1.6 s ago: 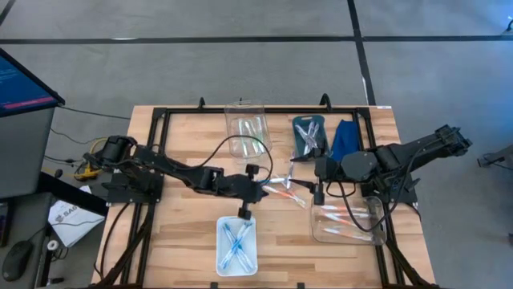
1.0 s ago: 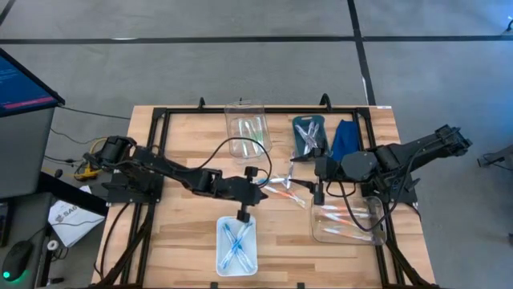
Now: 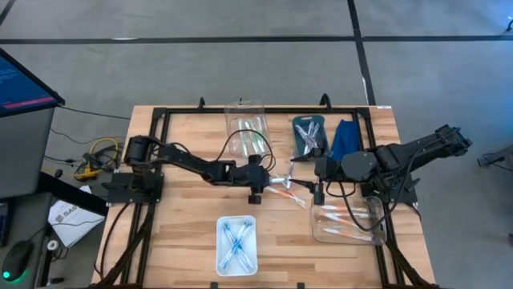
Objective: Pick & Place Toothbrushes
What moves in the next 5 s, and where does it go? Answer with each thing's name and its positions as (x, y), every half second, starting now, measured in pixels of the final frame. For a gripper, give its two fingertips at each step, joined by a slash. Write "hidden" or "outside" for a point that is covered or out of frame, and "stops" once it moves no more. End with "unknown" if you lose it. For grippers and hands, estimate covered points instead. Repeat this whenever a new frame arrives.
blue toothbrush: (269, 181) (269, 181) (269, 181) (269, 181) (269, 181) (268, 182) (267, 183) (267, 183) (267, 183) (262, 195) (251, 223)
robot's left gripper: (270, 176)/(270, 183) (269, 177)/(270, 184) (268, 177)/(270, 184) (267, 175)/(270, 182) (267, 176)/(269, 182) (267, 177)/(269, 184) (267, 179)/(270, 185) (268, 183)/(269, 183) (270, 181)/(270, 181) (262, 191)/(262, 191) (234, 230)/(234, 230)

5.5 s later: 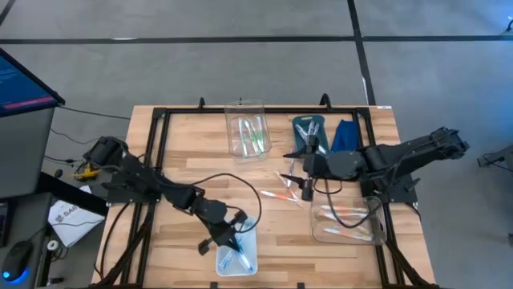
robot's left gripper: (239, 251)/(239, 251) (242, 247)/(242, 247) (242, 245)/(242, 245) (243, 244)/(242, 245) (245, 241)/(240, 246) (244, 239)/(239, 245) (255, 216)/(252, 225) (250, 208)/(248, 216) (233, 203)/(231, 211) (226, 203)/(224, 211) (226, 204)/(224, 212)
robot's right gripper: (281, 174)/(284, 156) (279, 175)/(283, 158) (279, 172)/(283, 156) (280, 174)/(283, 158) (280, 174)/(284, 158) (281, 175)/(284, 158) (281, 175)/(284, 158) (273, 188)/(275, 172) (274, 190)/(276, 176) (278, 204)/(278, 191) (280, 206)/(280, 194)

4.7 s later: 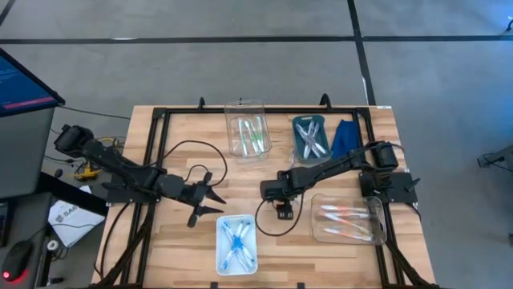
orange toothbrush: (281, 197) (283, 197) (284, 197) (285, 194) (287, 191) (333, 197) (349, 218) (347, 226) stops
robot's right gripper: (279, 206)/(279, 193) (281, 204)/(281, 195) (282, 200)/(282, 199) (278, 200)/(278, 200) (286, 189)/(286, 189) (329, 195)/(329, 195) (342, 222)/(342, 222) (342, 230)/(342, 229) stops

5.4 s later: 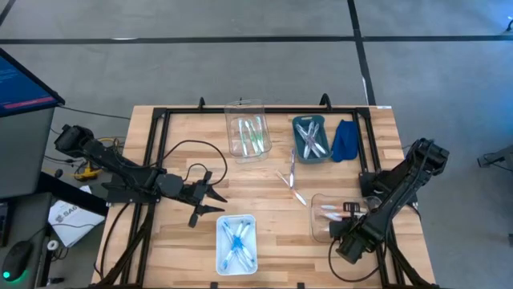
robot's right gripper: (344, 231)/(344, 228) (344, 231)/(344, 227) (340, 228)/(341, 217) (341, 218)/(342, 207) (324, 211)/(325, 200) (306, 194)/(307, 183) (277, 181)/(282, 171) (281, 179)/(288, 175) (285, 178)/(291, 174) (285, 178)/(291, 175) (286, 184)/(292, 182)

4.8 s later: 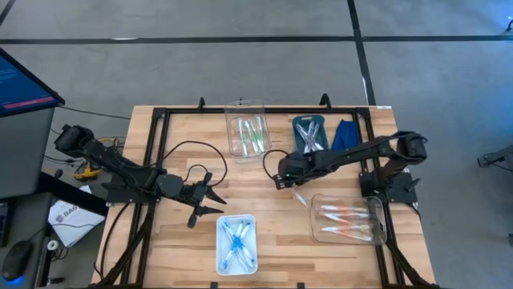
purple toothbrush: (292, 169) (292, 169) (292, 169) (292, 169) (290, 168) (288, 166) (287, 159) (297, 139) (313, 128) (314, 133) (312, 136)
robot's right gripper: (285, 182)/(292, 180) (285, 183)/(291, 181) (291, 180)/(296, 178) (290, 177)/(295, 176) (290, 181)/(295, 180) (293, 182)/(294, 181) (292, 172)/(292, 172) (307, 153)/(308, 152) (323, 142)/(324, 141) (321, 153)/(322, 153) (316, 152)/(317, 153)

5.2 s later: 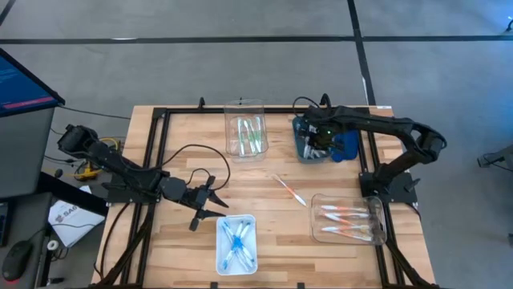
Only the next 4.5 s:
robot's right gripper: (313, 148)/(314, 149) (312, 147)/(313, 148) (307, 152)/(310, 153) (306, 148)/(311, 150) (304, 135)/(312, 137) (288, 123)/(294, 123) (265, 146)/(269, 142) (265, 185)/(267, 181) (268, 192)/(271, 188) (288, 194)/(290, 190)

